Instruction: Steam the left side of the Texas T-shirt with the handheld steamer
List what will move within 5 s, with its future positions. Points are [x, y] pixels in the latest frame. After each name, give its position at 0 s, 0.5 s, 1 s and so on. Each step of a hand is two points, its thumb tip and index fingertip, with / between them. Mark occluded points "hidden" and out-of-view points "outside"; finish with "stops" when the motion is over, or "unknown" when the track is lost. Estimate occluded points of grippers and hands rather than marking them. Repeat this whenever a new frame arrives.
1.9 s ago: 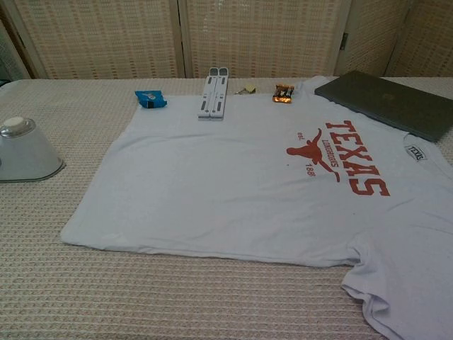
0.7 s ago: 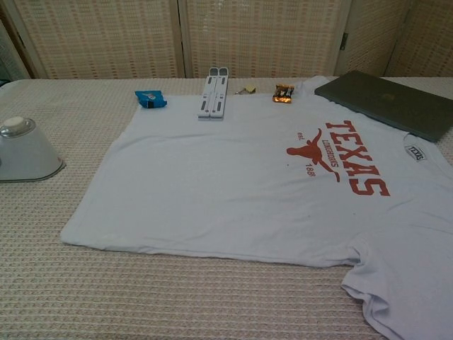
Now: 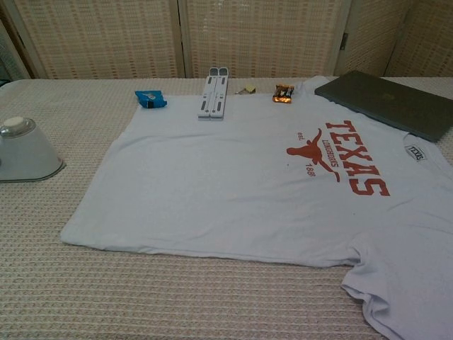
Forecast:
white handheld steamer: [20, 150] [20, 150] [26, 147] [45, 115] [98, 105] [179, 135] [182, 147] [120, 128] [98, 105] [168, 156] [123, 175]
left robot hand: outside outside outside outside [76, 113]/[75, 81] [159, 135]/[161, 106] [164, 145]/[168, 120] [103, 128]/[105, 108] [80, 111]/[76, 85] [149, 154]/[153, 125] [99, 173]/[108, 145]
right robot hand: outside outside outside outside [428, 183]/[382, 162] [388, 207]/[328, 192] [387, 217]/[327, 203] [382, 220]/[323, 205] [382, 220]/[322, 205] [382, 223]/[321, 209] [385, 224]/[324, 210]

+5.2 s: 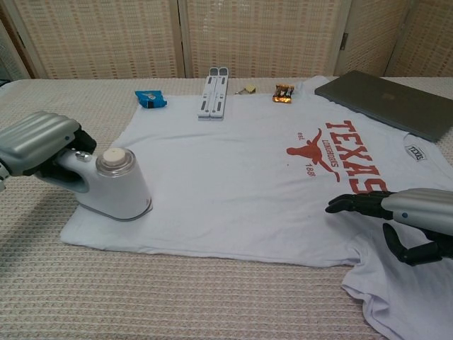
white handheld steamer: [105, 183] [103, 144] [171, 147] [147, 138] [81, 119] [146, 139] [193, 161] [146, 150] [105, 139] [136, 140] [153, 156]
left robot hand: [79, 181]/[91, 152] [78, 148]/[85, 115] [152, 145]/[157, 117] [128, 138]/[130, 115] [62, 128]/[57, 103] [124, 144]/[125, 116] [173, 161]/[176, 134] [126, 149]/[130, 125] [85, 140]/[87, 115] [117, 141]/[119, 113] [134, 153]/[137, 127]
right robot hand: [386, 225]/[326, 210] [389, 225]/[328, 210] [386, 226]/[326, 211] [383, 225]/[324, 211] [382, 224]/[321, 211] [382, 229]/[322, 215] [380, 238]/[321, 223] [380, 240]/[320, 225] [378, 240]/[319, 226] [380, 240]/[320, 225] [382, 240]/[322, 225]

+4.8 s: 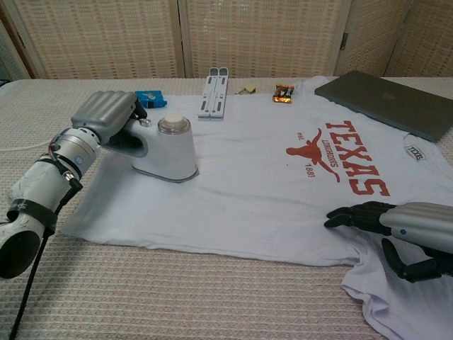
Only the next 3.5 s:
white handheld steamer: [158, 148] [145, 168] [131, 193] [124, 218] [86, 155] [44, 137] [31, 146] [30, 150]
left robot hand: [142, 145]/[144, 119] [123, 166]/[128, 139] [105, 188]/[116, 161] [90, 208]/[109, 178] [56, 155]/[65, 121] [18, 140]/[18, 110] [5, 152]/[6, 94] outside
right robot hand: [384, 239]/[324, 225] [379, 241]/[320, 226] [376, 243]/[317, 228] [381, 244]/[320, 229] [397, 223]/[332, 206] [436, 192]/[362, 171] [451, 167]/[394, 139] outside

